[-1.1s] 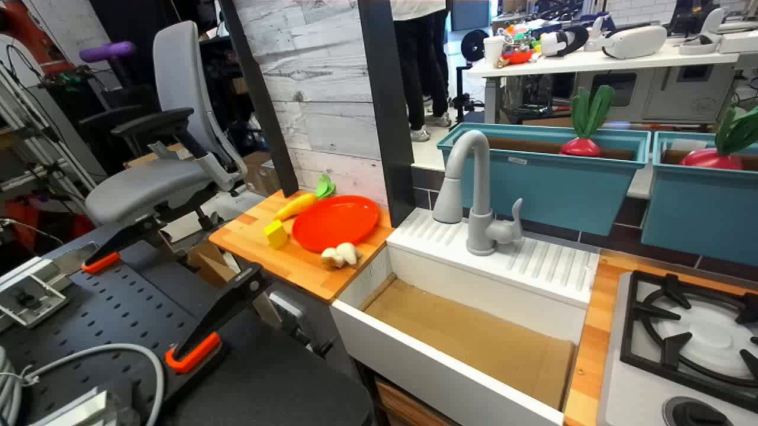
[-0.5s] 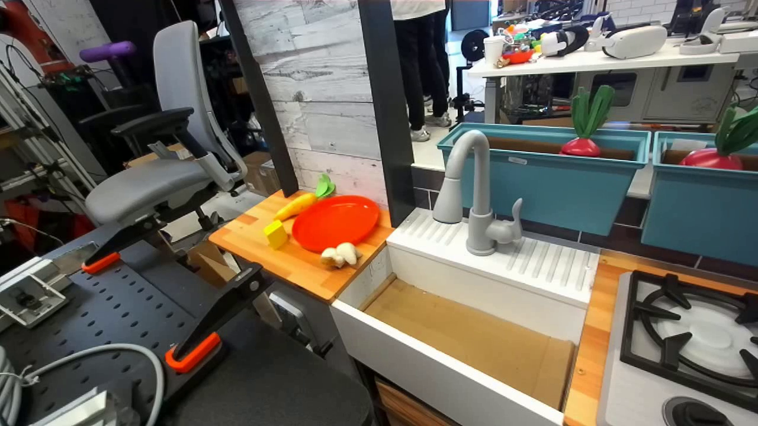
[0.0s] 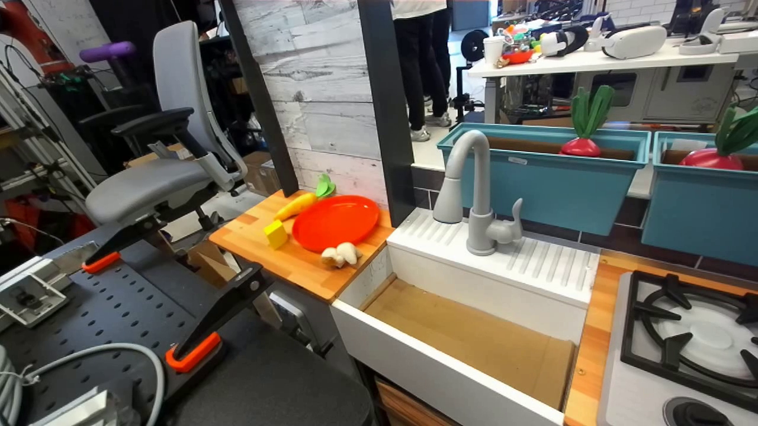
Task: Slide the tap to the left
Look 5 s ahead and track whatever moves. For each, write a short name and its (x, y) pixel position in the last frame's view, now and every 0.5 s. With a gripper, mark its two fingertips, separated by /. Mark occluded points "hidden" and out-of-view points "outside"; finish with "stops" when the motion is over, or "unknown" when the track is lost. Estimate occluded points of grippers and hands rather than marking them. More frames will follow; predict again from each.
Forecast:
gripper: outside outside outside (445, 77)/(389, 61) (469, 132)/(417, 113) (468, 158)/(423, 138) (468, 184)/(427, 162) (463, 190)/(442, 179) (451, 189)/(439, 182) (409, 160)/(403, 151) (401, 118)/(398, 107)

